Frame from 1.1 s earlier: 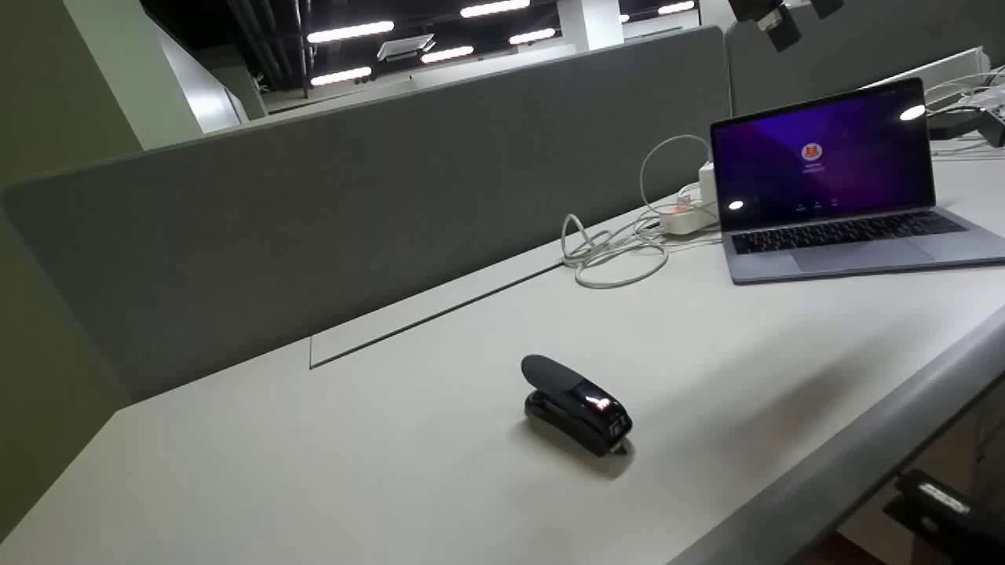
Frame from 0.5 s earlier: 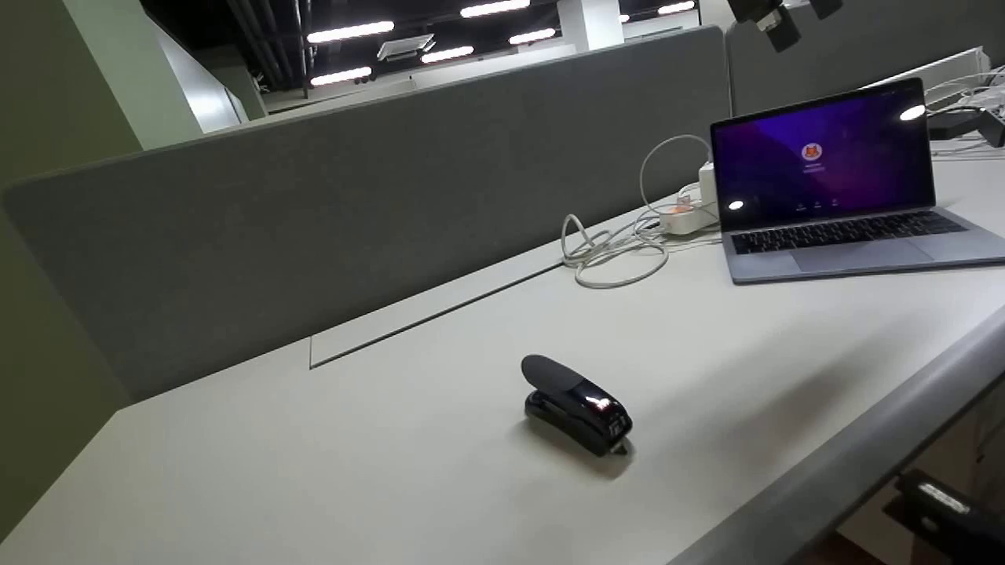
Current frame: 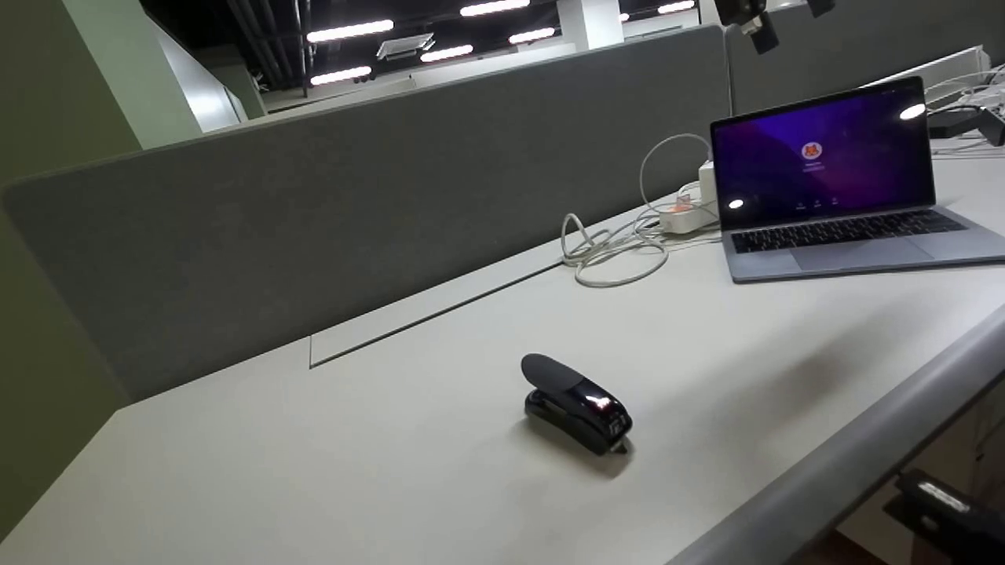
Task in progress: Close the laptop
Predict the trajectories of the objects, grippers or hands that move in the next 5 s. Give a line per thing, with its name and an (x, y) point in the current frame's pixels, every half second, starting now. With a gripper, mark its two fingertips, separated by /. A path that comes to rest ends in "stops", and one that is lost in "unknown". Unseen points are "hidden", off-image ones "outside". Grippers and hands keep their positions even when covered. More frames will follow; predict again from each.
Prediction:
black two-finger gripper: (768, 47)/(824, 11) (770, 31)/(836, 7) (775, 17)/(849, 4) (794, 16)/(871, 6) (812, 16)/(892, 9) (815, 31)/(893, 22) (818, 35)/(892, 25) (813, 45)/(886, 34) (796, 61)/(863, 50) (777, 80)/(839, 68) (756, 108)/(815, 95)

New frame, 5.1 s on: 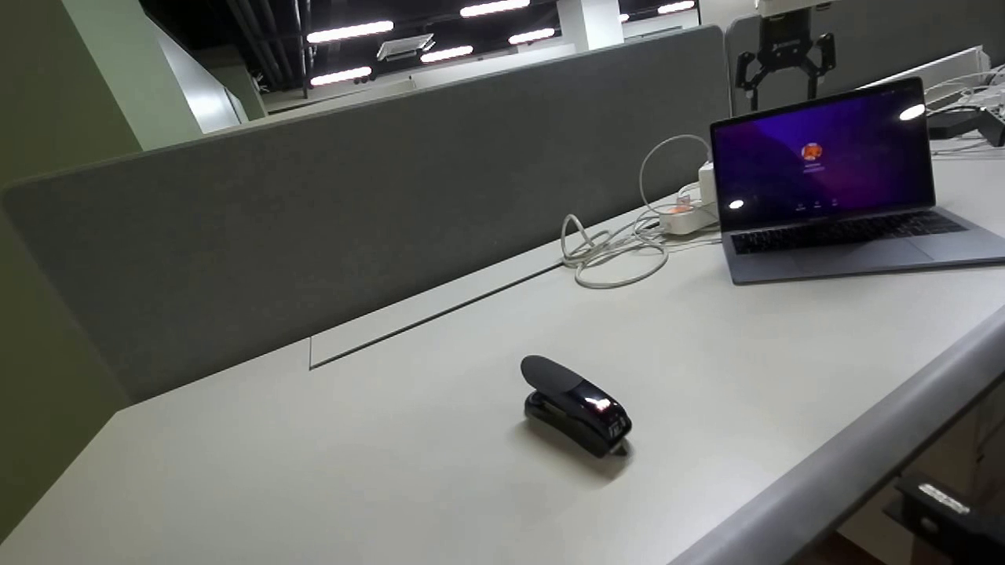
gray laptop: (842, 188) (842, 189) (842, 190) (846, 189) (853, 194) (860, 207) (863, 216) (865, 228) (869, 245) stops
black two-finger gripper: (754, 111)/(812, 99) (737, 125)/(797, 109) (733, 128)/(796, 112) (732, 129)/(802, 110) (733, 148)/(811, 125) (733, 174)/(810, 151) (730, 194)/(801, 172) (725, 219)/(795, 197) (726, 257)/(797, 238) (730, 277)/(801, 262) (730, 281)/(801, 265)

